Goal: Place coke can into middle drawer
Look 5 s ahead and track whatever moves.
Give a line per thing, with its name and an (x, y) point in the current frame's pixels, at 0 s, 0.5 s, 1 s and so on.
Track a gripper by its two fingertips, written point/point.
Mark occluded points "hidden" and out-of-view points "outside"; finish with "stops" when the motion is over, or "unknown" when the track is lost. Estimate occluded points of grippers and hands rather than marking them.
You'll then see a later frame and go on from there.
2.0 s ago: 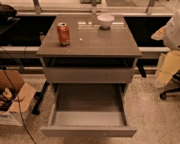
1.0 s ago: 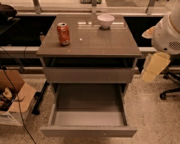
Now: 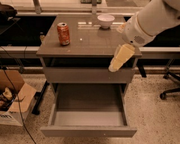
robot gripper: (112, 70)/(117, 30) (103, 65)/(107, 28) (95, 60)/(98, 28) (93, 60)/(96, 27) (87, 60)/(93, 27) (77, 56)/(84, 26) (67, 53)/(75, 24) (61, 50)/(69, 23) (58, 47)/(66, 22) (56, 45)/(64, 22) (54, 44)/(63, 22)

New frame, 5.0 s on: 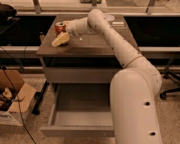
red coke can: (62, 34) (60, 34) (62, 34) (66, 33) (69, 33) (79, 42) (89, 55) (93, 69) (90, 79) (90, 81) (89, 83)
robot gripper: (54, 44)/(63, 22) (53, 40)/(61, 25) (56, 39)/(63, 25) (60, 38)/(67, 24) (65, 38)/(71, 22) (74, 48)/(80, 30) (84, 61)/(91, 43) (87, 75)/(94, 58) (85, 84)/(92, 69) (85, 86)/(91, 72) (85, 87)/(91, 74)

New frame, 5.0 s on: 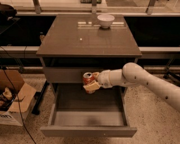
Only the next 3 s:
red coke can: (89, 83) (88, 86) (87, 93) (86, 100) (87, 104) (87, 108) (87, 108)
robot gripper: (85, 87)/(91, 74) (84, 90)/(90, 78) (82, 97)/(89, 86) (81, 104)/(88, 94) (82, 107)/(89, 97) (83, 110)/(90, 101) (83, 111)/(89, 102)

